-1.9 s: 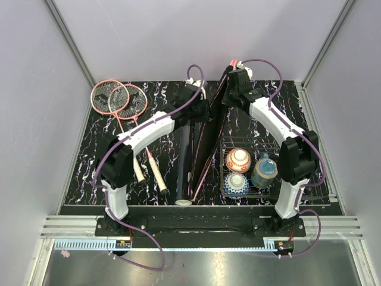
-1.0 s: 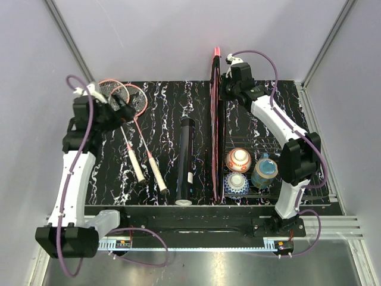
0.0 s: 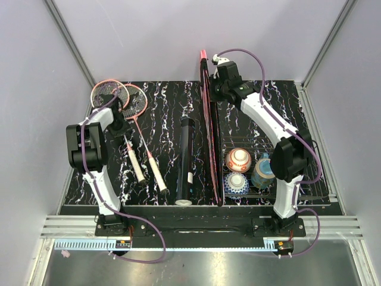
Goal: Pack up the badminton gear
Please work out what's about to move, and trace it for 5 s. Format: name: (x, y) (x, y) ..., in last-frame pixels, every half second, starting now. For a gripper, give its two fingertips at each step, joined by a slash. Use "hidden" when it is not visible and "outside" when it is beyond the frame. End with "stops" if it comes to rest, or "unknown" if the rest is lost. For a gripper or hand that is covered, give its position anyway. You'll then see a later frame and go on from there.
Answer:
pink badminton racket: (121, 126) (120, 128) (135, 117) (158, 119) (160, 139) (164, 144) (170, 143) (176, 142) (180, 143) (180, 145) (190, 130)
pink and black racket bag: (211, 126) (209, 127) (204, 127) (200, 128) (204, 129) (208, 129) (209, 130) (211, 131) (211, 131) (207, 126) (202, 128)
black shuttlecock tube: (186, 161) (186, 161) (186, 161) (186, 161) (186, 161) (186, 161) (185, 161) (184, 161) (180, 161) (177, 160) (180, 161)
robot's left gripper: (122, 140)/(129, 136) (124, 134)/(124, 134) (131, 110)/(131, 110) (164, 136)/(164, 136) (158, 161)/(158, 161) (157, 160)/(157, 160) (162, 156)/(162, 156) (166, 158)/(166, 158) (177, 152)/(177, 152) (175, 159)/(175, 159) (192, 131)/(192, 131)
robot's right gripper: (208, 96)/(208, 96) (206, 98)/(206, 98) (204, 97)/(204, 97) (192, 104)/(192, 104) (195, 106)/(195, 106) (200, 102)/(200, 102) (204, 97)/(204, 97) (208, 98)/(208, 98) (210, 105)/(210, 105) (207, 97)/(207, 97) (204, 102)/(204, 102)

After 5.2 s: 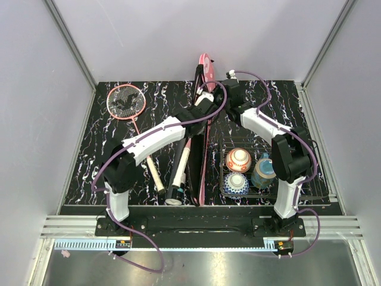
pink badminton racket: (195, 123) (201, 124) (205, 130) (207, 130) (210, 133) (212, 134) (212, 134) (212, 132) (212, 127) (213, 124) (214, 123)
pink badminton racket: (139, 133) (139, 133) (139, 133) (139, 133) (139, 133) (139, 133) (140, 133) (140, 124) (154, 126) (168, 135) (174, 131)
pink and black racket bag: (201, 129) (206, 131) (203, 132) (203, 132) (208, 134) (210, 135) (210, 135) (210, 133) (210, 128) (211, 125) (213, 124)
black shuttlecock tube: (181, 161) (186, 161) (187, 161) (184, 161) (184, 161) (188, 162) (191, 162) stops
robot's left gripper: (193, 127)/(193, 127) (200, 129)/(202, 129) (202, 141)/(207, 142) (186, 141)/(200, 143) (140, 120)/(151, 113) (134, 133)/(143, 128) (136, 134)/(140, 132) (139, 130)/(139, 130) (158, 125)/(158, 125) (164, 143)/(164, 143) (170, 139)/(170, 139)
robot's right gripper: (201, 101)/(201, 101) (208, 103)/(208, 103) (206, 104)/(206, 104) (207, 105)/(207, 105) (210, 106)/(210, 106) (212, 107)/(212, 107) (211, 107)/(211, 107) (210, 105)/(210, 105) (211, 98)/(211, 98) (216, 96)/(216, 96) (219, 94)/(219, 94)

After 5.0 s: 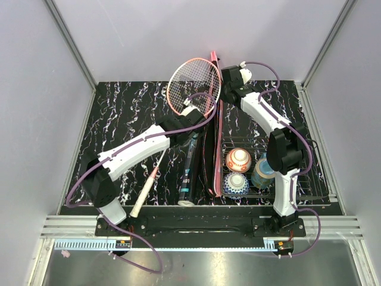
pink badminton racket: (214, 123) (213, 122) (211, 121) (207, 119) (207, 120) (207, 120) (206, 121) (206, 122) stops
pink badminton racket: (174, 131) (182, 130) (190, 129) (195, 134) (197, 141) (196, 145) (196, 144) (199, 142) (199, 140) (199, 137) (200, 130)
pink and black racket bag: (213, 124) (212, 123) (211, 122) (207, 120) (207, 120) (207, 121) (206, 122) (206, 123) (204, 123) stops
black shuttlecock tube: (192, 163) (192, 163) (192, 163) (192, 163) (192, 163) (191, 163) (189, 162) (188, 162) (183, 161) (177, 161) (167, 160)
robot's left gripper: (170, 139)/(170, 139) (176, 142)/(176, 142) (188, 134)/(188, 134) (196, 143)/(196, 143) (199, 146)/(199, 146) (198, 146)/(198, 146) (198, 145)/(198, 145) (201, 140)/(201, 140) (199, 141)/(199, 141) (196, 145)/(196, 145) (204, 119)/(204, 119)
robot's right gripper: (219, 95)/(219, 95) (221, 95)/(221, 95) (218, 91)/(218, 91) (213, 86)/(213, 86) (213, 87)/(213, 87) (212, 89)/(212, 89) (213, 92)/(213, 92) stops

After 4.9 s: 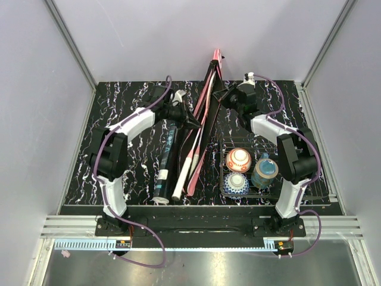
pink badminton racket: (203, 122) (204, 125) (204, 126) (209, 127) (213, 129) (210, 130) (206, 129) (204, 127) (206, 130) (209, 133) (210, 133)
pink badminton racket: (199, 130) (203, 127) (204, 127) (209, 128) (213, 129) (210, 130) (206, 130) (204, 128) (206, 131) (208, 134) (209, 134)
pink and black racket bag: (202, 123) (204, 125) (204, 126) (208, 129) (211, 130) (207, 131) (204, 131) (203, 129) (206, 132) (208, 137) (207, 137)
black shuttlecock tube: (168, 160) (164, 159) (164, 159) (164, 159) (164, 159) (164, 159) (164, 159) (164, 159) (161, 159) (156, 158) (149, 157)
robot's left gripper: (201, 127)/(201, 127) (206, 118)/(206, 118) (196, 119)/(208, 116) (192, 110)/(208, 110) (203, 126)/(216, 129) (205, 127)/(217, 131) (206, 130)/(206, 130) (202, 126)/(202, 126) (205, 133)/(205, 133) (194, 121)/(208, 129) (201, 106)/(214, 109)
robot's right gripper: (214, 94)/(214, 94) (214, 98)/(214, 98) (214, 100)/(214, 100) (215, 101)/(215, 101) (216, 101)/(216, 101) (209, 102)/(209, 102) (207, 103)/(208, 104) (209, 89)/(222, 95) (209, 90)/(219, 95) (220, 100)/(220, 100) (221, 97)/(221, 97)

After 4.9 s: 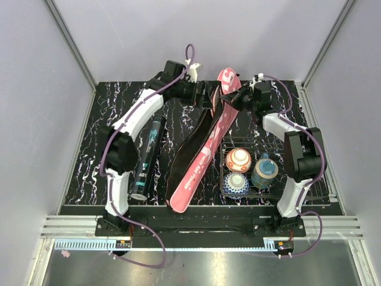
pink badminton racket: (210, 133) (210, 130) (208, 131) (211, 140) stops
pink badminton racket: (209, 134) (209, 131) (208, 132) (210, 140) stops
pink and black racket bag: (207, 137) (207, 135) (206, 136) (210, 143) stops
black shuttlecock tube: (149, 157) (144, 156) stops
robot's left gripper: (199, 104)/(212, 107) (209, 111)/(209, 111) (210, 111)/(210, 111) (215, 114)/(215, 114) stops
robot's right gripper: (222, 98)/(222, 98) (221, 93)/(221, 93) (215, 94)/(215, 94) (218, 94)/(226, 97) (222, 84)/(226, 85) (227, 84)/(230, 85) (225, 87)/(227, 88) (224, 84)/(226, 85) (224, 81)/(225, 82) (223, 83)/(223, 83) (222, 85)/(222, 85)

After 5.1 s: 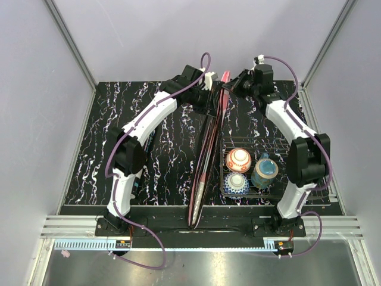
pink badminton racket: (211, 142) (214, 142) (213, 141) (213, 141) (212, 142) (212, 143) (211, 144) (210, 142) (194, 142) stops
pink badminton racket: (210, 142) (213, 142) (212, 142) (212, 142) (212, 142) (211, 144) (211, 144) (210, 142) (194, 142) stops
pink and black racket bag: (210, 145) (212, 145) (212, 144) (211, 144) (211, 145) (211, 146) (210, 147) (209, 145) (192, 145) stops
robot's left gripper: (215, 115)/(215, 115) (217, 115)/(217, 115) (217, 115)/(217, 115) (217, 115)/(217, 115) (217, 115)/(217, 115) (211, 119)/(220, 120) (200, 122)/(212, 121) (207, 118)/(207, 118) (225, 134)/(230, 136) (199, 118)/(209, 121) (205, 95)/(208, 94)
robot's right gripper: (223, 87)/(223, 87) (216, 102)/(216, 102) (232, 86)/(236, 88) (226, 90)/(229, 92) (221, 94)/(229, 99) (222, 108)/(222, 108) (222, 108)/(222, 108) (221, 106)/(221, 106) (210, 107)/(210, 107) (209, 105)/(209, 105) (207, 106)/(207, 106)

